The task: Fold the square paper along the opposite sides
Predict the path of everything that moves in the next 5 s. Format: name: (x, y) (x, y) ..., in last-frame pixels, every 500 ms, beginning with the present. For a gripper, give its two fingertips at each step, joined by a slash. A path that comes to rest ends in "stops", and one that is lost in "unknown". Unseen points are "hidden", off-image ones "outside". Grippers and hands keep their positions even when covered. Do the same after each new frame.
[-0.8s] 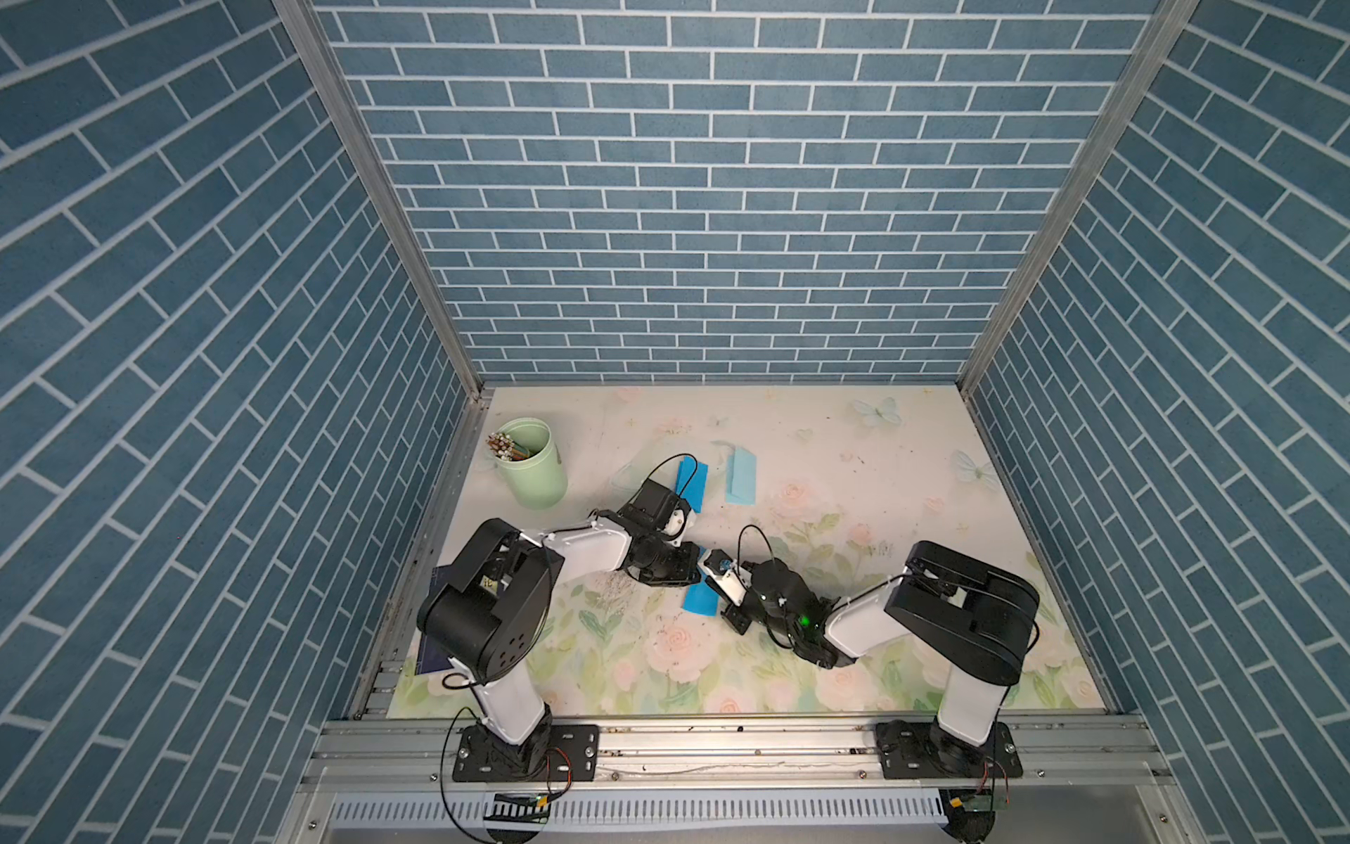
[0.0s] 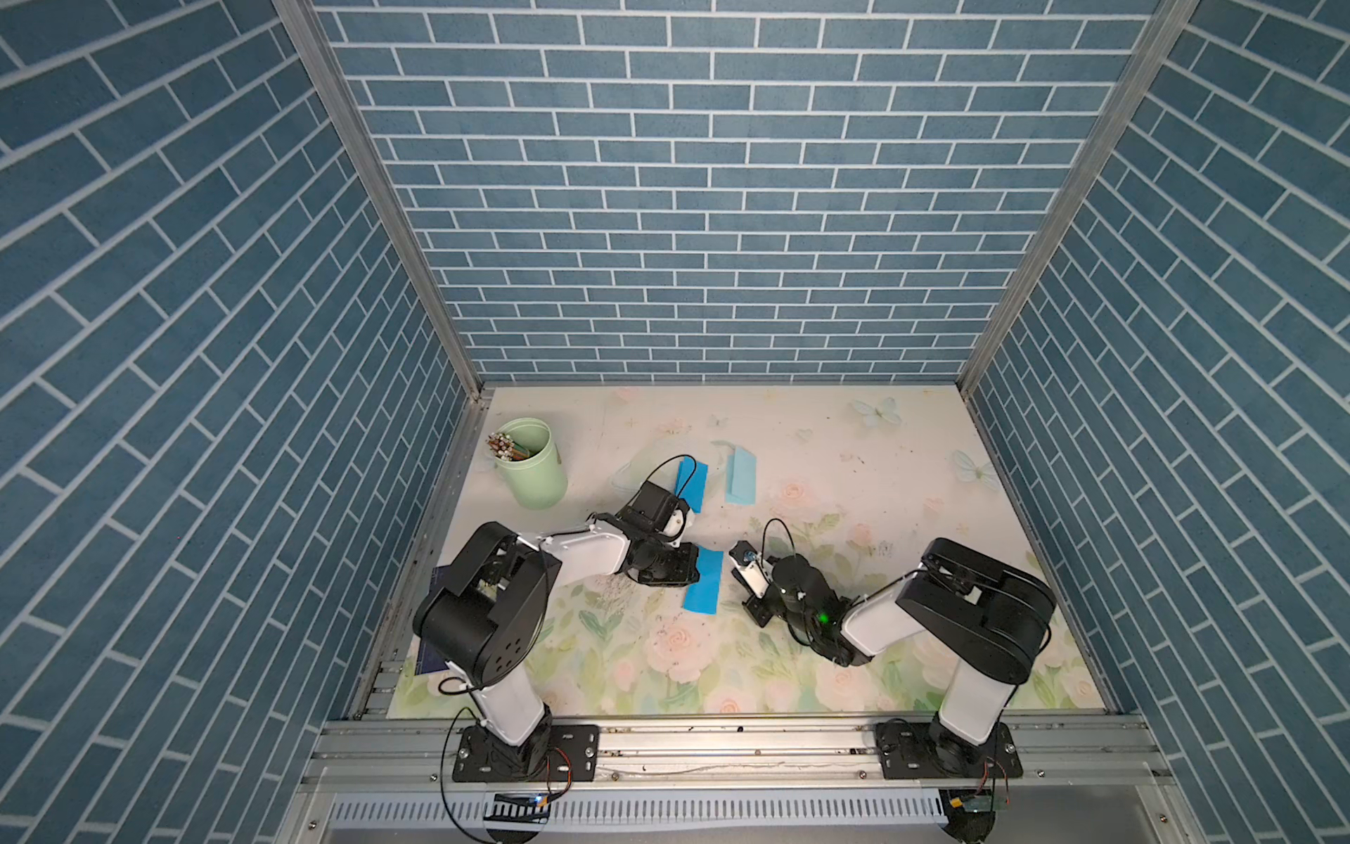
robot's right gripper: (734, 573)/(734, 572) (712, 592)/(713, 591) (709, 600)/(709, 599) (708, 608)/(708, 607) (705, 613)/(705, 612) (716, 608)/(716, 607) (705, 548)/(705, 548) (702, 555)/(703, 555) (701, 552)/(702, 552) (702, 549)/(703, 548) (707, 542)/(708, 542)

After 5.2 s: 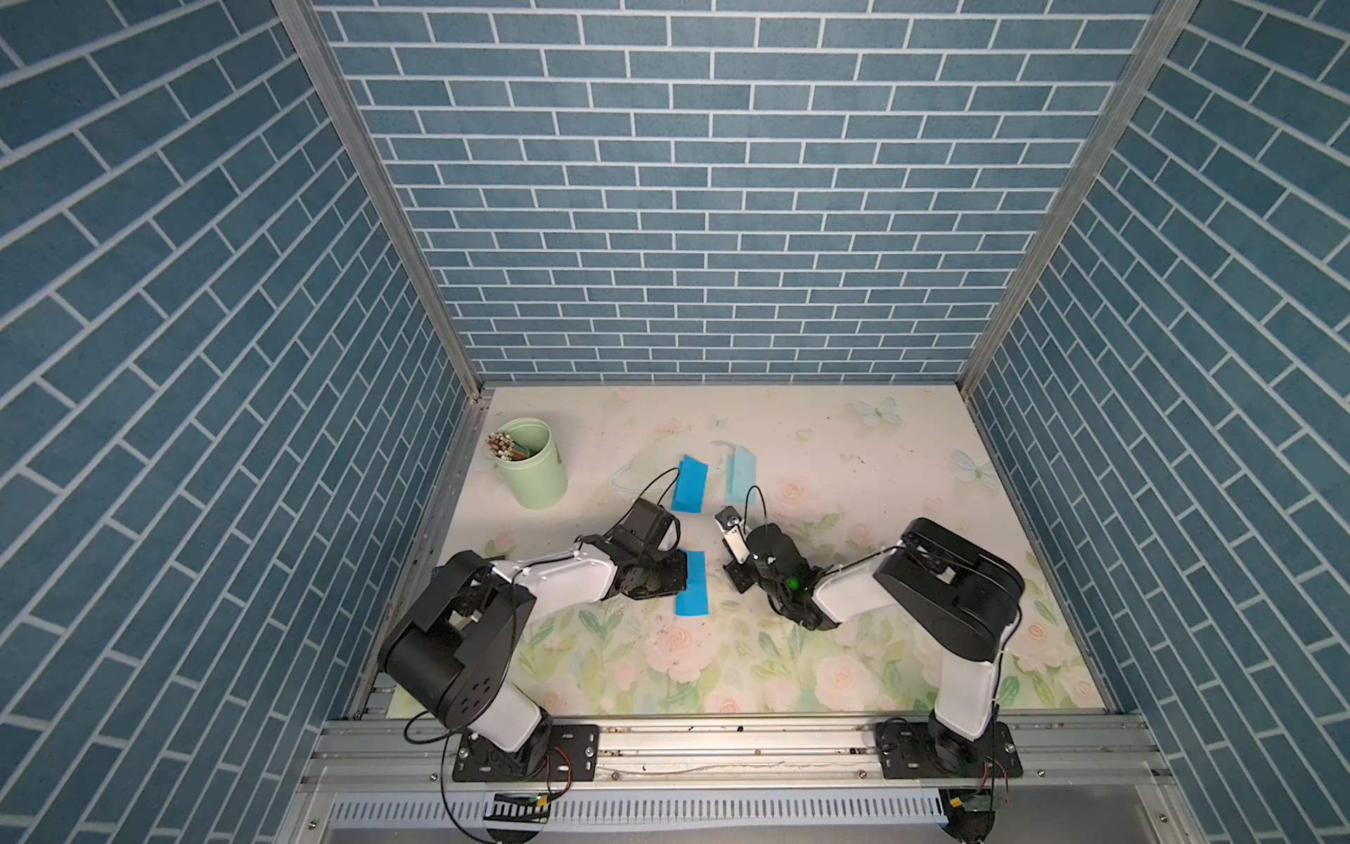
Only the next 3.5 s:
folded blue paper: (690, 584) (673, 464) (643, 487) stops
robot's left gripper: (684, 582)/(685, 581) (668, 464)/(669, 464) (639, 481)/(640, 481) (622, 484)/(635, 483) (614, 483)/(644, 479) (579, 421)/(633, 415) (535, 505)/(590, 500) (515, 510)/(569, 502)
robot's right gripper: (725, 541)/(726, 540) (755, 528)/(756, 528) (759, 533)/(759, 532) (754, 536)/(755, 536) (753, 535)/(753, 534) (788, 477)/(842, 459) (891, 520)/(948, 520) (891, 488)/(945, 487)

